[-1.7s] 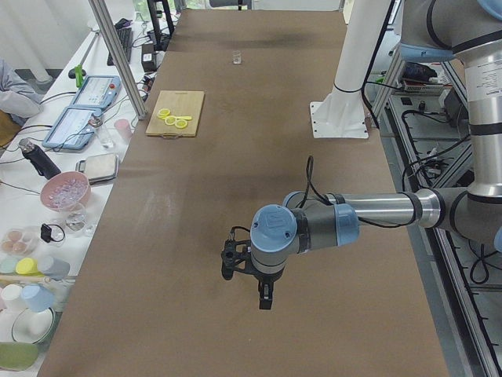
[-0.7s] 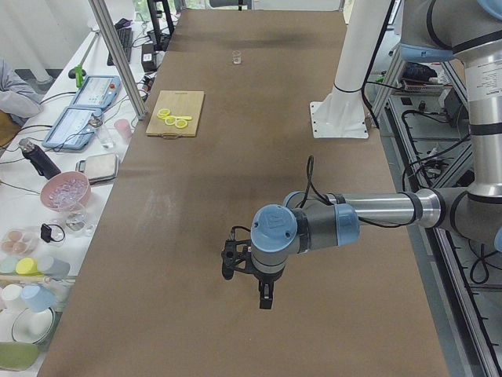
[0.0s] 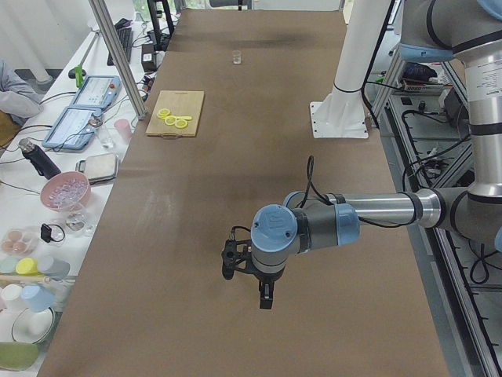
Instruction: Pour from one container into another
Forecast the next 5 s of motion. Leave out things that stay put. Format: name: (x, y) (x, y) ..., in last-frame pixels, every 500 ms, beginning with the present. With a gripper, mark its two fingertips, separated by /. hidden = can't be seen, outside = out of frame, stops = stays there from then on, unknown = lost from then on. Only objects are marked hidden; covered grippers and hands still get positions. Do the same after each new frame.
robot's left gripper: (265, 300)/(266, 267) (265, 300)/(267, 268) (266, 301)/(267, 268) (267, 302)/(268, 269) (267, 302)/(268, 269) (268, 303)/(269, 271) (268, 304)/(269, 271) (267, 306)/(268, 273) (254, 295)/(257, 263) (225, 279)/(236, 248) (214, 250)/(232, 225)
robot's right gripper: (241, 13)/(242, 7) (241, 13)/(241, 7) (240, 13)/(241, 7) (240, 13)/(240, 7) (240, 13)/(240, 7) (240, 13)/(240, 7) (239, 13)/(239, 7) (239, 13)/(238, 8) (237, 16)/(234, 11) (237, 24)/(230, 20) (243, 32)/(233, 29)

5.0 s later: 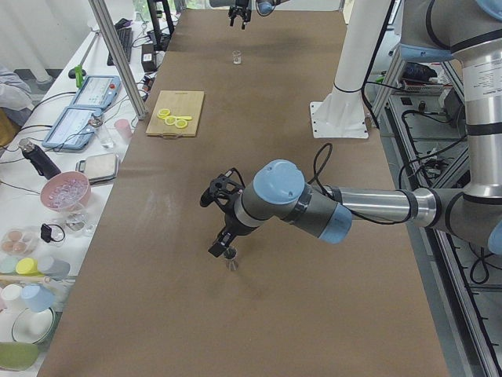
robot's left gripper: (214, 250)/(232, 226) (225, 242)/(245, 224) (229, 236)/(245, 215) (248, 241)/(259, 218) (259, 262)/(267, 238) (255, 267)/(262, 241) (248, 262)/(253, 236) (248, 269)/(252, 243) (246, 267)/(249, 241) (248, 263)/(250, 237) (250, 261)/(253, 237)
robot's right gripper: (243, 31)/(232, 28) (253, 41)/(240, 39) (250, 44)/(237, 42) (245, 49)/(232, 47) (243, 53)/(230, 51) (244, 57)/(230, 55) (244, 59)/(230, 57) (242, 61)/(230, 59) stops

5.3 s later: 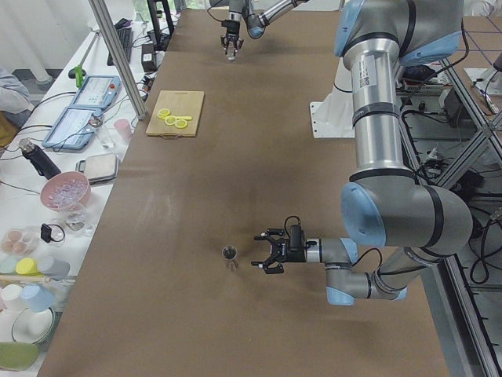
small clear glass: (231, 54) (227, 51) (222, 48) (217, 45) (222, 46) (227, 47) (229, 47) (229, 45) (228, 43) (227, 40) (227, 38)
steel jigger: (231, 258) (231, 258) (231, 258) (231, 258) (231, 258) (231, 258) (231, 258) (231, 258) (229, 248) (223, 203) (217, 159)
robot's left gripper: (251, 261)/(254, 238) (252, 270)/(252, 247) (250, 279)/(248, 257) (247, 278)/(245, 256) (243, 277)/(239, 256) (239, 275)/(234, 256) (232, 273)/(227, 254) (229, 272)/(224, 255) (224, 258)/(222, 253) (216, 209)/(215, 204) (209, 149)/(209, 145)
robot's right gripper: (236, 59)/(229, 58) (225, 56)/(218, 55) (221, 55)/(213, 53) (221, 51)/(213, 50) (223, 49)/(214, 48) (232, 53)/(223, 52) (236, 55)/(228, 54) (235, 51)/(226, 51) (234, 50)/(225, 50) (233, 47)/(224, 47) (232, 45)/(223, 44)

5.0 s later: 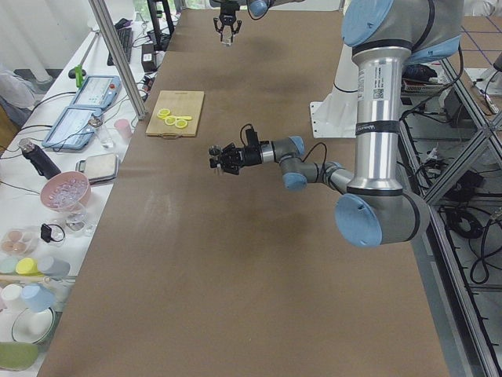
small clear glass: (227, 38) (227, 36) (225, 34) (221, 30) (217, 31) (213, 32) (206, 36) (196, 43) (193, 46) (194, 49) (195, 50)
steel jigger: (217, 159) (212, 130) (208, 103) (205, 83) (205, 80) stops
robot's left gripper: (209, 149)/(209, 146) (205, 121)/(206, 118) (203, 105)/(204, 103) (201, 87)/(203, 85) (201, 81)/(203, 79) stops
robot's right gripper: (232, 45)/(223, 44) (233, 44)/(224, 43) (232, 41)/(223, 41) (227, 38)/(218, 38) (226, 36)/(216, 36) (220, 38)/(211, 39) (205, 43)/(195, 43) (201, 50)/(191, 50) (200, 53)/(190, 54) (201, 55)/(191, 57) (203, 56)/(194, 58)

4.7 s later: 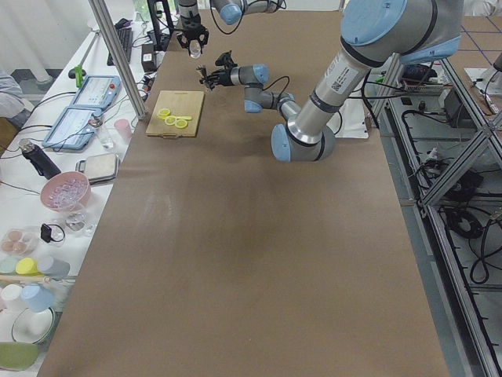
small clear glass: (195, 50) (196, 51) (198, 53) (198, 54) (199, 56) stops

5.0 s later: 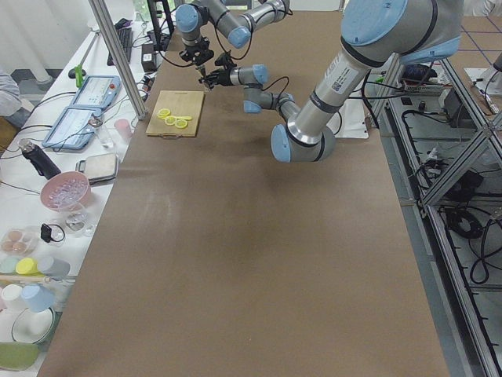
small clear glass: (199, 59) (195, 51) (190, 44) (193, 39) (201, 36) (213, 39) (221, 42) (229, 49) (237, 59) (239, 65) (241, 70)
steel jigger: (204, 79) (203, 79) (203, 79) (199, 82) (192, 86) (184, 107) (185, 143) (197, 176) (217, 206) (227, 211) (234, 213)
robot's left gripper: (200, 82)/(202, 80) (200, 82)/(202, 79) (200, 82)/(201, 80) (197, 81)/(199, 79) (189, 88)/(191, 85) (178, 117)/(180, 114) (178, 156)/(180, 153) (190, 191)/(191, 187) (212, 210)/(212, 206) (223, 220)/(223, 215) (229, 217)/(229, 212)
robot's right gripper: (203, 58)/(195, 63) (200, 56)/(191, 60) (196, 51)/(187, 55) (197, 43)/(187, 45) (206, 43)/(196, 43) (220, 48)/(211, 46) (227, 49)/(219, 48) (231, 54)/(223, 52) (240, 63)/(233, 63) (245, 73)/(237, 73) (246, 74)/(238, 74)

